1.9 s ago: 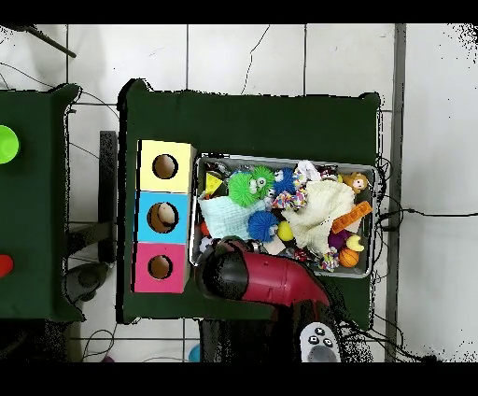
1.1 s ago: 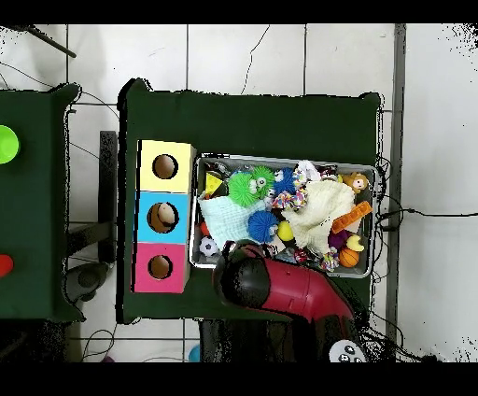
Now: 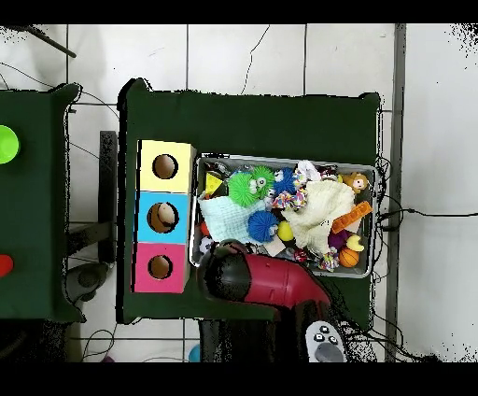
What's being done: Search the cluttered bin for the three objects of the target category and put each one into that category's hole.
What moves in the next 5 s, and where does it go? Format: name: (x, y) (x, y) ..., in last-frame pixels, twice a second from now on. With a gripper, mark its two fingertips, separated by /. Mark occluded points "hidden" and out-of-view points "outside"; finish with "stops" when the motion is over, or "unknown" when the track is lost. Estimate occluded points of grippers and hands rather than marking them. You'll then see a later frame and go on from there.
light blue cloth: (232, 220) (232, 220) (232, 220) (232, 220) (232, 220) (232, 220) (232, 219) (234, 216) (253, 214) (293, 213) (315, 217)
gripper: (230, 245)/(246, 244) (229, 245)/(244, 244) (225, 241)/(239, 240) (225, 239)/(238, 238) (225, 235)/(239, 234) (232, 235)/(232, 235) (232, 232)/(232, 232) (240, 227)/(240, 227) (266, 221)/(266, 221) (303, 219)/(303, 219) (331, 229)/(331, 229)

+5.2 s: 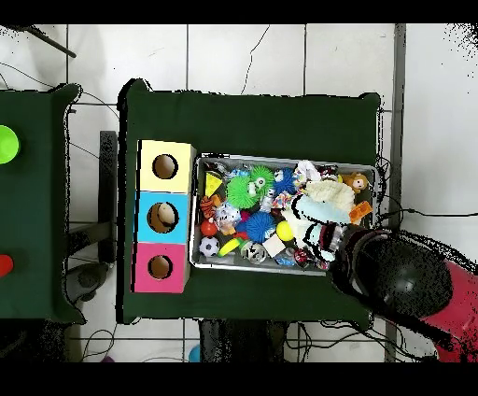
light blue cloth: (320, 219) (320, 216) (289, 206) stops
gripper: (342, 229)/(342, 229) (342, 224)/(342, 224) (311, 218)/(326, 219) (301, 216)/(320, 217) (258, 213)/(277, 210) (228, 206)/(246, 202) (230, 200)/(246, 195) (229, 210)/(244, 205) (227, 213)/(241, 207) (227, 206)/(240, 200) (223, 201)/(235, 194)

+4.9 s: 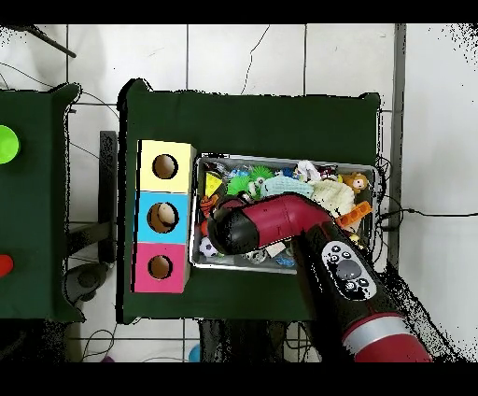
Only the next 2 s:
gripper: (224, 202)/(237, 194) (218, 205)/(230, 197) (214, 216)/(226, 207) (206, 224)/(217, 215) (204, 229)/(215, 219)

